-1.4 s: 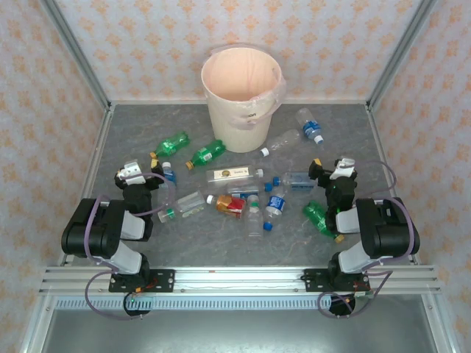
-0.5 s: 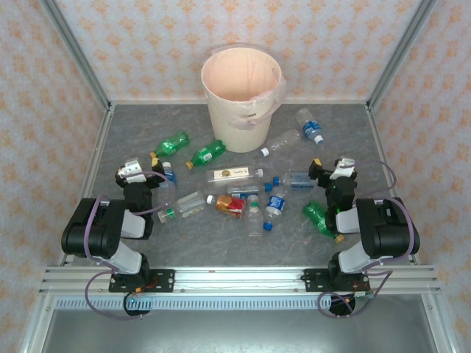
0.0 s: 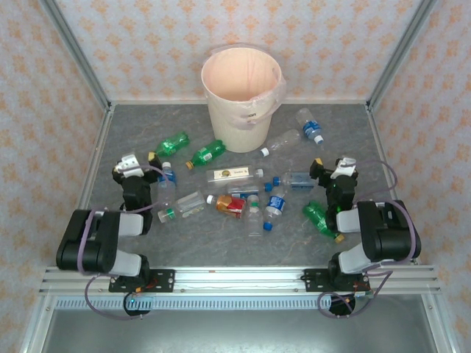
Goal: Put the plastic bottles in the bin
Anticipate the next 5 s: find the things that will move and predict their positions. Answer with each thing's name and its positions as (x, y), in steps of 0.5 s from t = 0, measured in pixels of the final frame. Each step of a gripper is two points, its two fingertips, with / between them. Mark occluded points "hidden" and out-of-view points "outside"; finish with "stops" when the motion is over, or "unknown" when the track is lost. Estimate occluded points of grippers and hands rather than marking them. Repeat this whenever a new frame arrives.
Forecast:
robot's left gripper: (123, 163)/(149, 154) (118, 145)/(141, 129) (153, 163)/(177, 154) (192, 159)/(215, 164) (220, 159)/(239, 172) (223, 158)/(241, 172) (226, 160)/(244, 174) (229, 161)/(246, 175) (226, 158)/(243, 172) (226, 159)/(242, 172) (213, 168)/(227, 178)
robot's right gripper: (320, 160)/(345, 165) (342, 128)/(362, 144) (318, 132)/(338, 145) (296, 133)/(319, 140) (295, 139)/(319, 144) (295, 141)/(318, 146) (294, 141)/(317, 146) (295, 143)/(318, 148) stops

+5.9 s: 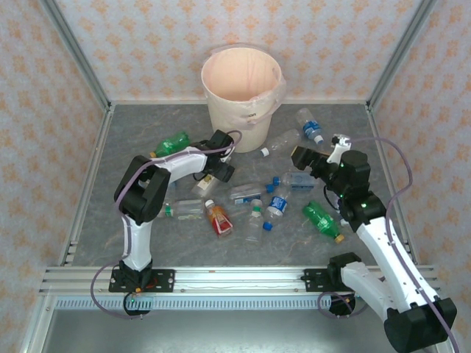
clear bottle with cream label: (212, 177) (208, 173) (204, 168) (214, 123) (225, 78) (232, 62) hidden hidden hidden hidden hidden
robot's left gripper: (209, 164)/(225, 173) (211, 168)/(222, 174) (204, 150)/(217, 155) (191, 108)/(207, 110) (204, 44)/(222, 44) (224, 40)/(239, 40) (219, 46)/(246, 46) (200, 46)/(232, 46) (183, 112)/(212, 108) (179, 151)/(205, 143) (174, 157)/(199, 151)
robot's right gripper: (297, 148)/(319, 154) (297, 152)/(319, 159) (294, 150)/(315, 157) (273, 140)/(295, 143) (270, 135)/(293, 138) (282, 131)/(306, 135) (281, 133)/(305, 137) (275, 135)/(299, 139) (280, 137)/(304, 146) (295, 148)/(316, 163) (297, 160)/(311, 179)

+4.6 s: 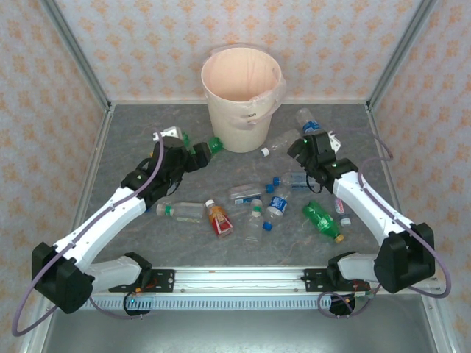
pale blue bottle with blue cap: (296, 181) (296, 181) (296, 181) (296, 179) (298, 173) (305, 145) (309, 85) (276, 50) (244, 53) (241, 56) hidden
robot's left gripper: (178, 156)/(203, 148) (174, 158)/(199, 151) (171, 160)/(196, 154) (171, 160)/(196, 154) (171, 160)/(196, 154) (172, 158)/(197, 152) (171, 153)/(196, 147) (168, 152)/(192, 145) (162, 151)/(187, 144) (162, 151)/(187, 144) (154, 159)/(179, 149)
robot's right gripper: (297, 149)/(316, 166) (298, 165)/(311, 184) (295, 171)/(303, 191) (294, 172)/(300, 189) (295, 171)/(300, 184) (304, 141)/(308, 154) (321, 78)/(328, 90) (268, 35)/(281, 42) (235, 53)/(250, 55) (232, 61)/(248, 61) (227, 61)/(254, 62)

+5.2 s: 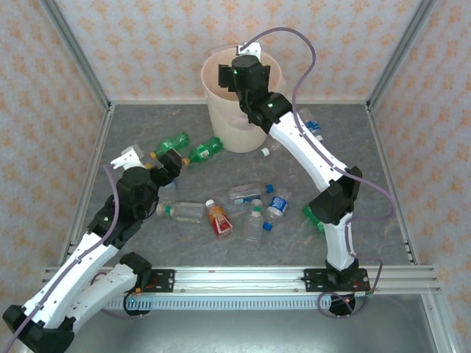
clear bottle with green neck band: (182, 212) (182, 212) (182, 212) (181, 211) (181, 210) (181, 204) (174, 149) (180, 90) (204, 75) (225, 64) (232, 76)
robot's left gripper: (149, 165)/(172, 151) (147, 189)/(162, 168) (166, 218)/(175, 198) (178, 221)/(183, 201) (179, 219)/(184, 202) (178, 210)/(181, 195) (171, 155)/(175, 140) (173, 94)/(182, 81) (189, 47)/(202, 38) (210, 55)/(229, 54) (209, 60)/(228, 60)
robot's right gripper: (227, 67)/(255, 67) (244, 84)/(276, 85) (263, 91)/(297, 93) (270, 92)/(304, 96) (271, 94)/(304, 98) (271, 95)/(304, 100) (272, 95)/(305, 100) (278, 94)/(312, 101) (287, 94)/(321, 102) stops

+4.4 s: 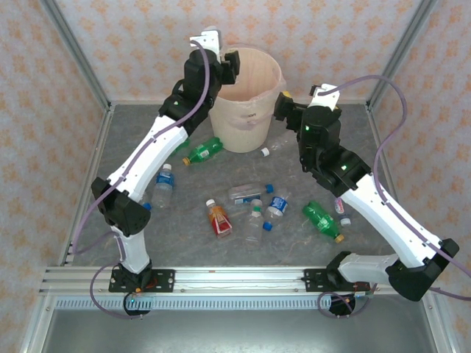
clear bottle with green neck band: (223, 62) (231, 74) (238, 86) (238, 91) (236, 93) stops
unlabelled clear bottle with white cap: (282, 142) (282, 142) (282, 142) (282, 142) (282, 142) (282, 142) (282, 142) (282, 142) (284, 141) (288, 138) (298, 125)
robot's left gripper: (210, 53)/(229, 52) (209, 59)/(228, 60) (203, 62)/(234, 63) (204, 66)/(235, 67) (204, 88)/(234, 87) (198, 120)/(225, 119) (184, 125)/(211, 123) (170, 129)/(198, 126) stops
robot's right gripper: (288, 94)/(322, 102) (288, 95)/(321, 103) (291, 97)/(325, 106) (291, 98)/(325, 107) (291, 116)/(323, 124) (306, 127)/(327, 142) (294, 129)/(306, 145) (286, 128)/(296, 143) (283, 136)/(292, 150) (286, 137)/(292, 148) (302, 112)/(309, 124)

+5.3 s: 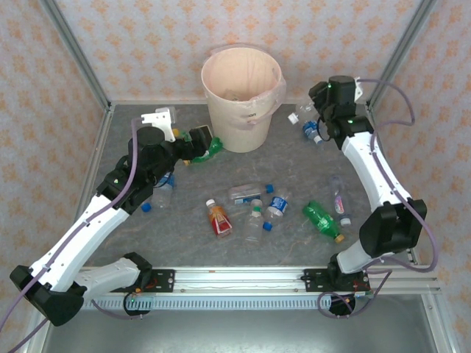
unlabelled clear bottle with white cap: (310, 107) (286, 74) (263, 60) (249, 65) hidden hidden hidden hidden hidden hidden hidden
blue-labelled bottle with white cap: (310, 126) (310, 126) (310, 126) hidden hidden (310, 126) (310, 126) (309, 126) (307, 130) (305, 136) (300, 149)
robot's left gripper: (177, 131)/(205, 128) (180, 128)/(206, 125) (169, 128)/(195, 125) (168, 130)/(194, 126) (178, 132)/(204, 129) (193, 135)/(217, 133) (193, 135)/(218, 134) (191, 132)/(216, 130) stops
robot's right gripper: (318, 90)/(326, 102) (309, 44)/(322, 55) (254, 43)/(269, 48) (242, 46)/(268, 52) (249, 49)/(280, 56) (284, 65)/(314, 74) (317, 84)/(342, 96) (303, 100)/(321, 108) (299, 114)/(314, 120) (300, 122)/(313, 128) (295, 143)/(310, 149)

